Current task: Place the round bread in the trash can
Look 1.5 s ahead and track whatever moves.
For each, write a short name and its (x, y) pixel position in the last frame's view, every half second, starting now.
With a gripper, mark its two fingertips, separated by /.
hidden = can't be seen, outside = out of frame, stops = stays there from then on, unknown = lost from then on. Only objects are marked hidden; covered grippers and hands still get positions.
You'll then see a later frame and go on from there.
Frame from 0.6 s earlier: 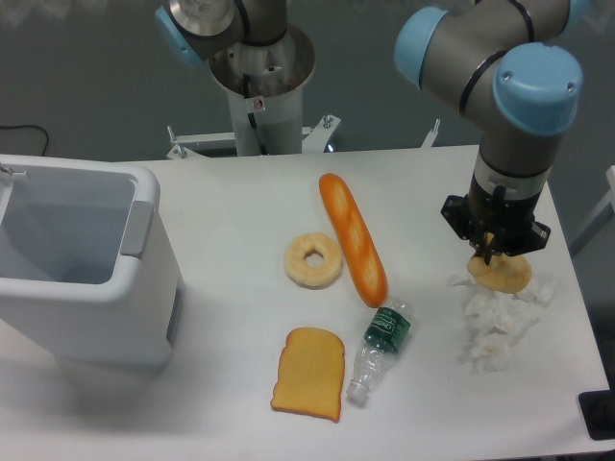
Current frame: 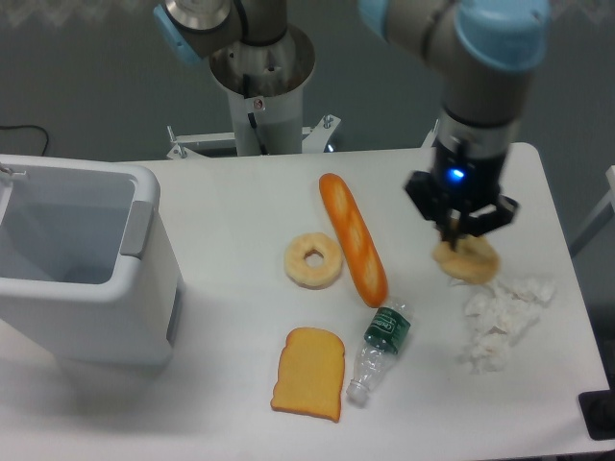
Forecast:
round bread bun: (467, 259) (303, 225) (174, 235) (93, 269)
gripper: (452, 249)/(452, 249) (288, 203)/(288, 203) (109, 197)/(107, 196) (61, 191)/(21, 154)

